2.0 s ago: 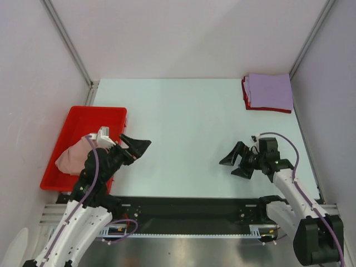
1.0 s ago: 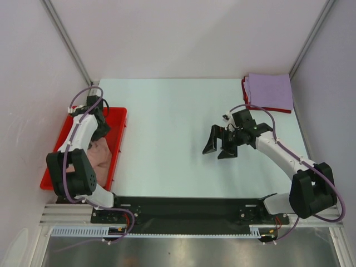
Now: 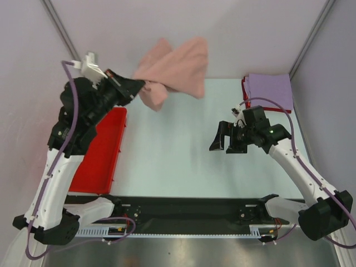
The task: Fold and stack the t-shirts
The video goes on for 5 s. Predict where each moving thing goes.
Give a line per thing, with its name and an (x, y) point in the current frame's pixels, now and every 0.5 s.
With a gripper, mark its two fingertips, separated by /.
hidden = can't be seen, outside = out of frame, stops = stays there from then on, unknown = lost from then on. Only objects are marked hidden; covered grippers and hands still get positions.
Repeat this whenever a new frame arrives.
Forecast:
pink t-shirt: (175, 71) (190, 128) (196, 151) (196, 152) (195, 153) (195, 154) (195, 154) (195, 154) (196, 152) (208, 150) (243, 154)
robot's left gripper: (144, 81)/(144, 81) (139, 130)/(150, 125) (152, 143)/(161, 141) (155, 140)/(164, 139) (155, 140)/(164, 139) (153, 140)/(163, 141) (150, 140)/(160, 141) (150, 140)/(160, 141) (149, 139)/(159, 141) (138, 128)/(147, 127) (134, 122)/(144, 121)
robot's right gripper: (211, 149)/(226, 151) (218, 145)/(232, 148) (223, 174)/(229, 176) (222, 166)/(226, 167) (213, 172)/(216, 173) (227, 132)/(233, 136) (232, 129)/(236, 131) (233, 127)/(237, 129) (232, 125)/(232, 125) (219, 82)/(219, 82) (335, 81)/(335, 81)

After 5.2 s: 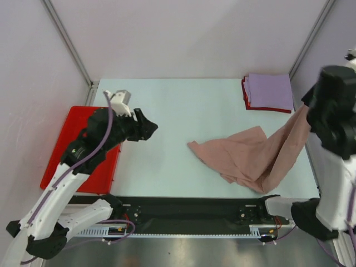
pink t-shirt: (255, 156) (250, 157) (250, 157) (232, 149) (202, 145) (195, 158) (195, 159) (195, 159) (195, 159) (195, 156) (196, 137)
robot's left gripper: (145, 125)/(157, 125) (181, 144)/(194, 148) (197, 145)/(204, 147) (188, 115)/(188, 115) (147, 160)/(150, 160) (145, 136)/(157, 134) (166, 117)/(175, 118) (168, 119)/(175, 120) (169, 124)/(174, 124) (171, 124)/(171, 124) (156, 85)/(156, 85)
robot's right gripper: (319, 90)/(319, 90) (295, 114)/(295, 114) (289, 117)/(289, 117) (286, 114)/(286, 114) (280, 134)/(280, 134) (276, 140)/(276, 140) (272, 142)/(272, 142) (272, 141)/(272, 141) (272, 141)/(272, 141) (272, 140)/(272, 140) (274, 109)/(274, 109)

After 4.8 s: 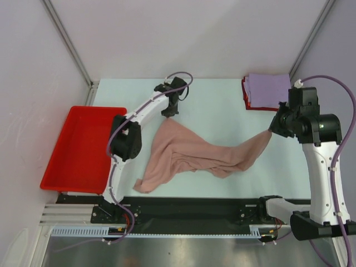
pink t-shirt: (195, 154) (199, 112) (181, 93) (200, 190) (202, 178) (205, 165) (205, 142) (205, 138) (205, 138) (204, 139) (204, 144)
robot's left gripper: (168, 115)/(168, 115) (110, 56)/(110, 56) (40, 57)/(40, 57) outside (128, 89)/(128, 89) (154, 103)/(154, 103) (147, 88)/(147, 88) (147, 84)/(147, 84) (146, 85)/(146, 85) (143, 86)/(143, 86) (140, 94)/(140, 94)
robot's right gripper: (271, 128)/(271, 128) (292, 68)/(292, 68) outside outside (308, 62)/(308, 62) (262, 95)/(262, 95) (260, 68)/(260, 68) (256, 67)/(256, 67) (261, 67)/(261, 67) (258, 75)/(258, 75) (261, 90)/(261, 90)

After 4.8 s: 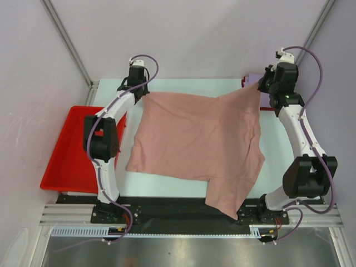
pink t-shirt: (204, 141) (204, 150) (204, 153) stops
robot's left gripper: (142, 90)/(142, 90) (137, 105)/(137, 105) (135, 118)/(135, 118) (137, 120)/(137, 120) (138, 129)/(138, 129) (132, 126)/(140, 125) (147, 111)/(148, 111) (149, 111)/(150, 111) (149, 113)/(149, 113) (149, 116)/(149, 116) (148, 116)/(148, 116)
robot's right gripper: (261, 81)/(261, 81) (260, 110)/(260, 110) (266, 121)/(266, 121) (262, 143)/(262, 143) (263, 147)/(263, 147) (256, 144)/(267, 151) (251, 128)/(258, 132) (254, 116)/(260, 122) (254, 121)/(256, 126) (259, 133)/(259, 133) (267, 134)/(267, 134)

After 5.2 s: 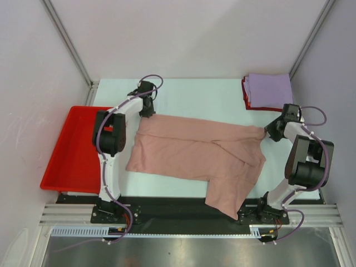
robot's left gripper: (148, 116)/(148, 116) (147, 116)/(147, 116) (147, 115)/(147, 115) (142, 116)/(146, 115) (144, 124)/(149, 123) (140, 130)/(145, 129) (140, 130)/(145, 130) (140, 131)/(145, 130) (140, 133)/(146, 132) (145, 134)/(151, 134) (155, 119)/(157, 119)
robot's right gripper: (267, 131)/(271, 136) (265, 129)/(269, 133) (259, 126)/(263, 130) (247, 131)/(257, 136) (236, 142)/(243, 144) (235, 144)/(242, 146) (234, 140)/(241, 141) (235, 142)/(237, 142) (222, 153)/(223, 153) (234, 148)/(241, 152) (257, 130)/(261, 133)

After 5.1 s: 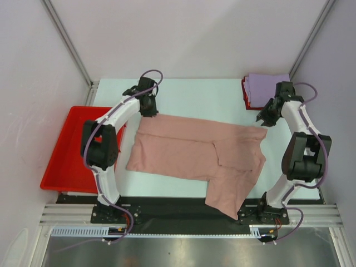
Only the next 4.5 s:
pink t-shirt: (204, 156) (204, 156) (204, 156) (204, 156) (204, 156) (204, 156) (204, 153) (205, 147) (205, 144) (205, 144)
robot's left gripper: (153, 116)/(154, 116) (147, 117)/(149, 116) (142, 113)/(150, 111) (142, 112)/(149, 111) (146, 112)/(146, 112) (146, 112)/(146, 112) (144, 111)/(144, 111) (142, 104)/(145, 103) (129, 104)/(141, 101) (131, 134)/(142, 132)
robot's right gripper: (258, 121)/(262, 125) (263, 125)/(271, 131) (261, 126)/(268, 132) (260, 126)/(267, 131) (262, 127)/(269, 132) (262, 128)/(268, 133) (268, 119)/(268, 119) (266, 114)/(271, 119) (268, 116)/(279, 123) (229, 178)/(239, 181)

